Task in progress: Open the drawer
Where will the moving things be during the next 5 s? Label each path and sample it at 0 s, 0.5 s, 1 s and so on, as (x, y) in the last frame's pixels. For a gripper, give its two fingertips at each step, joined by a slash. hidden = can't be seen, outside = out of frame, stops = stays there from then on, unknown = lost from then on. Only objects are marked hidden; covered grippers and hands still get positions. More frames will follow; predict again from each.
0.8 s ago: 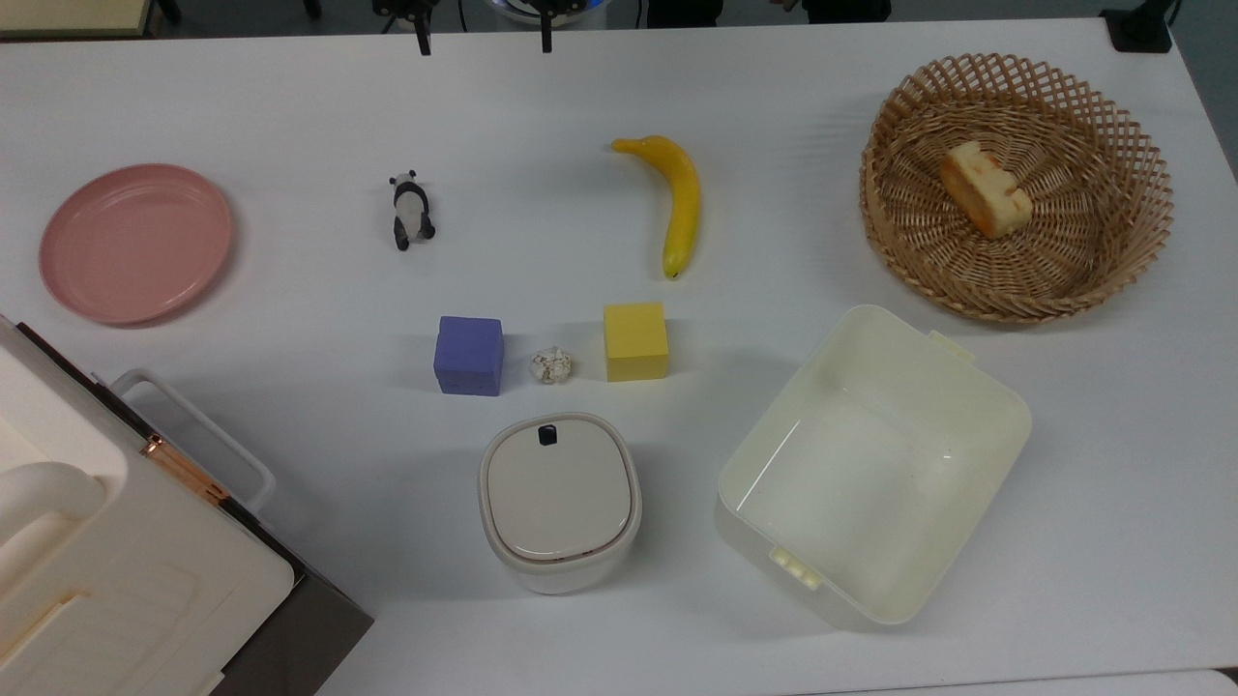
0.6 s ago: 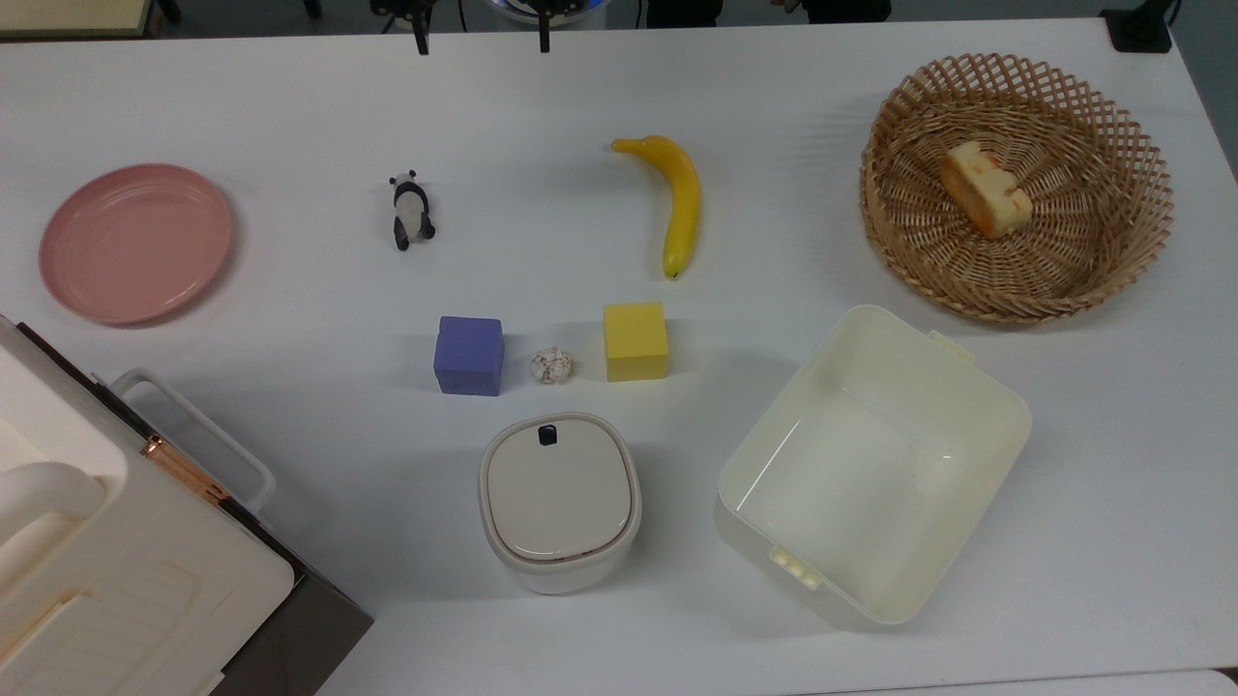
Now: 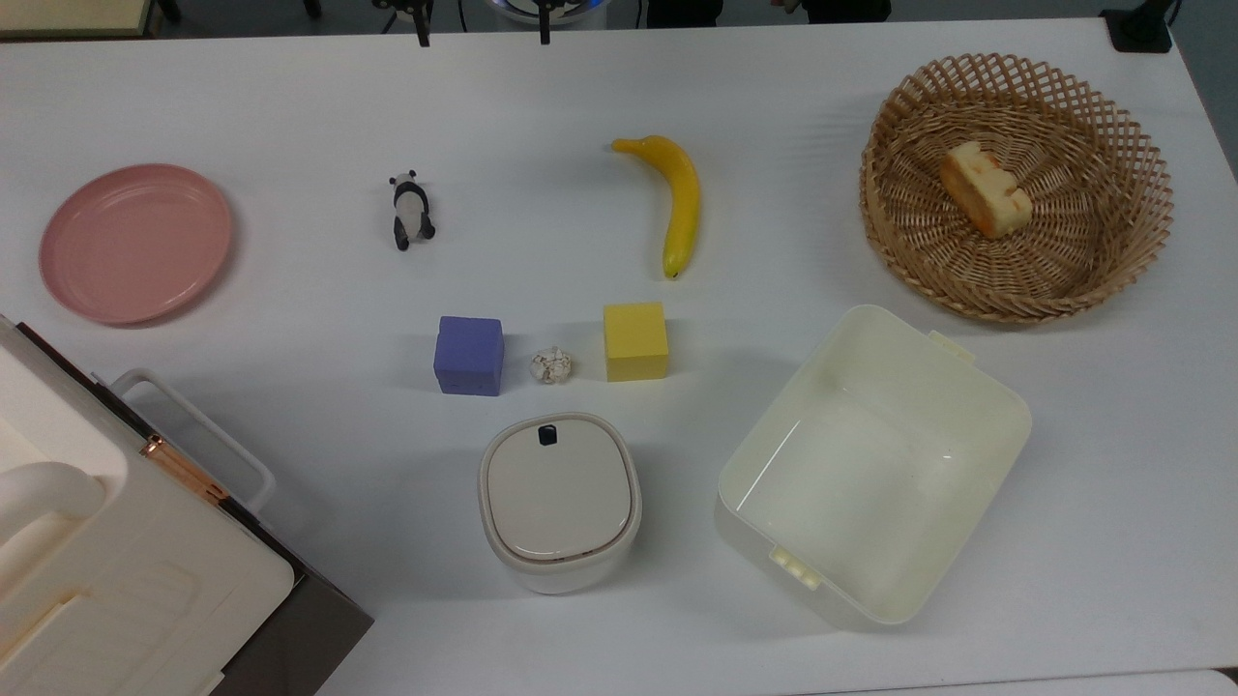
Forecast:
gripper: (432, 42)/(541, 39) (433, 42)/(541, 39) (438, 42)/(546, 39) (437, 42)/(545, 39) (434, 40)/(543, 37) (404, 70)/(514, 70) (385, 166)/(494, 167) (354, 235)/(461, 217) (263, 309)/(360, 273) (189, 400)/(281, 364) (198, 439)/(271, 405)

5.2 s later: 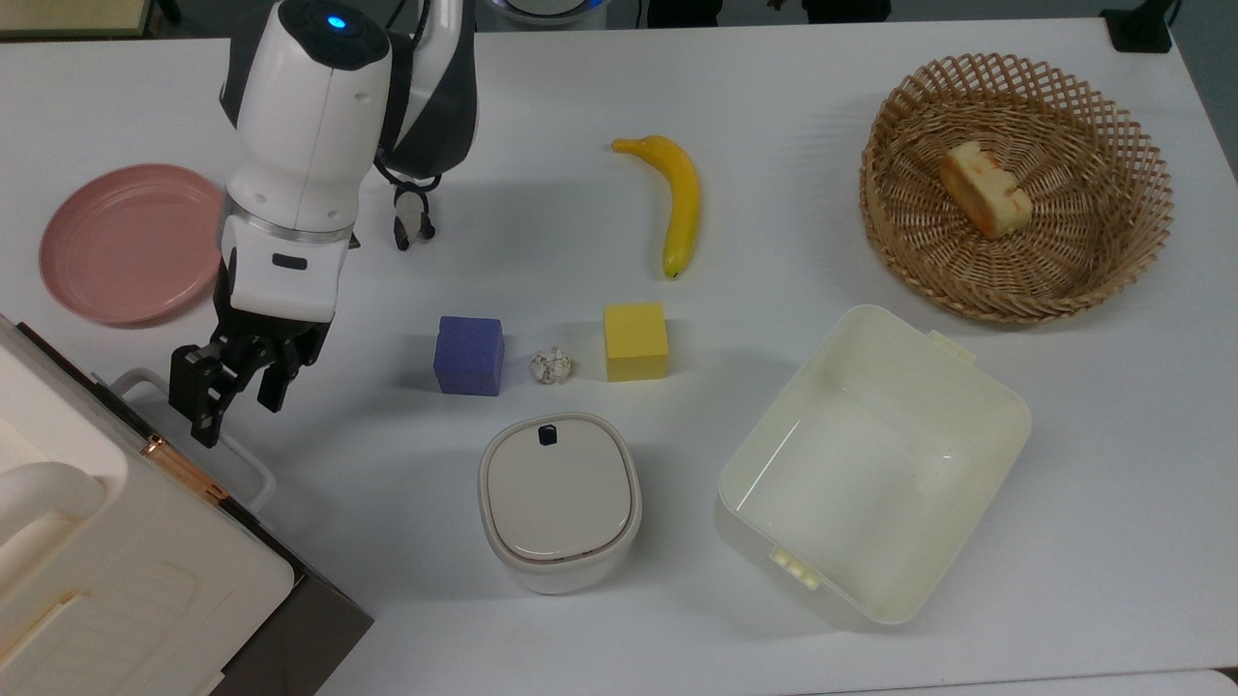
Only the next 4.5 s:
wooden drawer with white handle: (108, 505) (122, 499) (122, 499) (153, 473) (192, 439) (211, 423) stops
gripper: (203, 440)/(266, 410) (208, 433)/(223, 427) (208, 433)/(222, 427) (233, 412)/(247, 406) (288, 370)/(302, 365) (309, 353)/(324, 348) (306, 345)/(377, 326) (414, 259)/(500, 242) (469, 159)/(572, 156) (484, 82)/(587, 81)

